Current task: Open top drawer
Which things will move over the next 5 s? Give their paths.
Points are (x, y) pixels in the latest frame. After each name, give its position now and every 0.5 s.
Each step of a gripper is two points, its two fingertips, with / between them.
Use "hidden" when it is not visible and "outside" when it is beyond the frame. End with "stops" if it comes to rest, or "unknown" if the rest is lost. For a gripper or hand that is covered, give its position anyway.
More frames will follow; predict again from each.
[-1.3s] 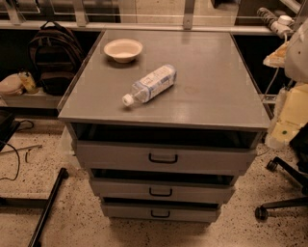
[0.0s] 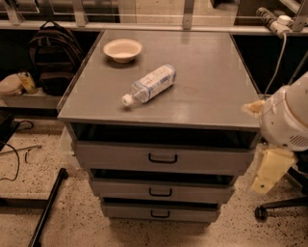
robot gripper: (243, 108)/(256, 192) (237, 123)/(247, 204) (225, 141)/(230, 213) (223, 141)/(229, 212) (218, 138)/(224, 209) (212, 138)/(218, 203) (210, 138)/(215, 199) (207, 136)/(209, 193) (205, 136)/(207, 191) (207, 140)/(212, 197) (211, 146)/(220, 206)

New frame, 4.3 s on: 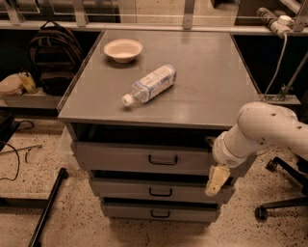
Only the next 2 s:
gray top drawer: (165, 152) (165, 154) (164, 158) (164, 164) (164, 169)
robot gripper: (206, 138)/(210, 194) (210, 144)/(217, 203) (213, 151)/(225, 212) (215, 159)/(233, 219) (218, 167)/(240, 227)

